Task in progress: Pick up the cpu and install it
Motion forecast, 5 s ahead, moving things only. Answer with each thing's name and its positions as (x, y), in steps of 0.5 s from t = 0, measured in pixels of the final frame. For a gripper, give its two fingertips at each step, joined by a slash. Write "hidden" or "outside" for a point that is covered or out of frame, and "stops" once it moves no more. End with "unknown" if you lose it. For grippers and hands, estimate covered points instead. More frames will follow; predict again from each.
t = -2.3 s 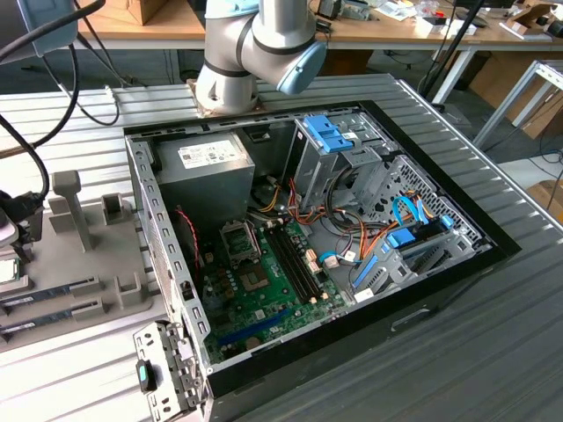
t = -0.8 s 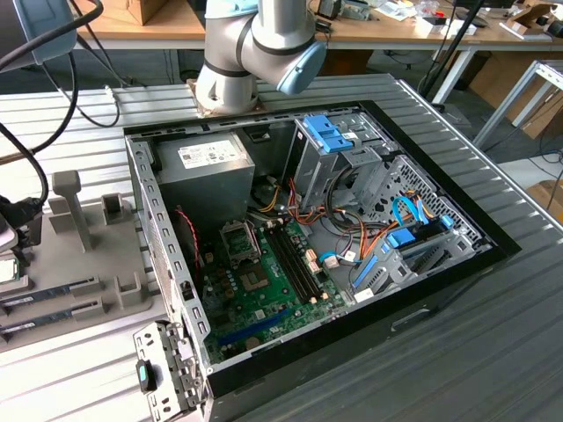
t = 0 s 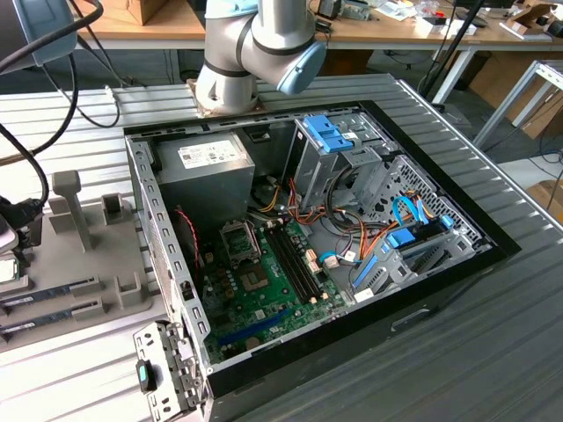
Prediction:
gripper: (26, 261)/outside (26, 263)/outside (25, 264)/outside (26, 265)/outside (24, 265)/outside (22, 267)/outside (23, 269)/outside stops

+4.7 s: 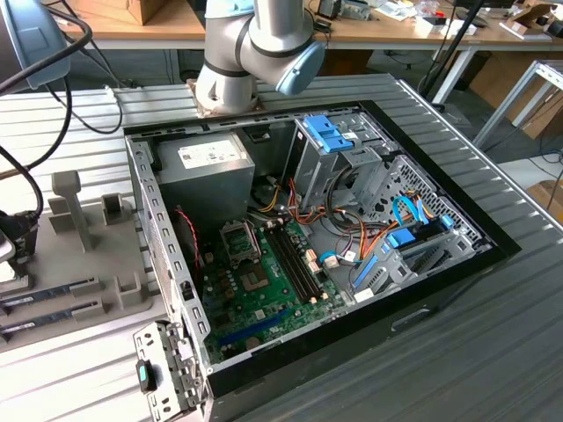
silver square CPU chip: (4, 272) (4, 272) (3, 271) (2, 268) (2, 267) (1, 266) (1, 264) (1, 262) (0, 260) stops
gripper: (20, 271)/outside (20, 271)/outside (19, 269)/outside (18, 267)/outside (18, 264)/outside (17, 264)/outside (16, 263)/outside (15, 261)/outside (13, 258)/outside (11, 256)/outside (10, 254)/outside

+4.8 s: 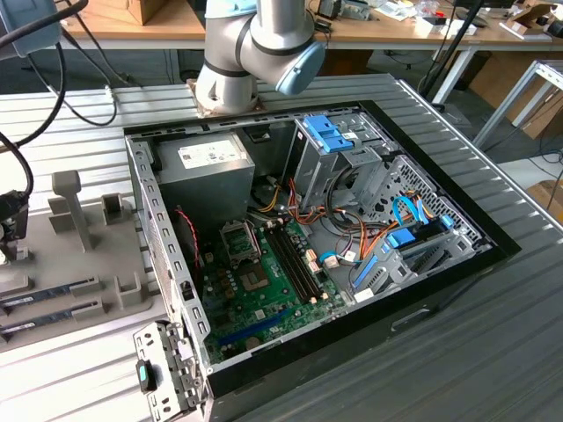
gripper: (11, 255)/outside (9, 253)/outside (8, 251)/outside (7, 250)/outside (6, 249)/outside (5, 247)/outside (5, 246)/outside (4, 245)/outside (2, 243)/outside (0, 240)/outside outside

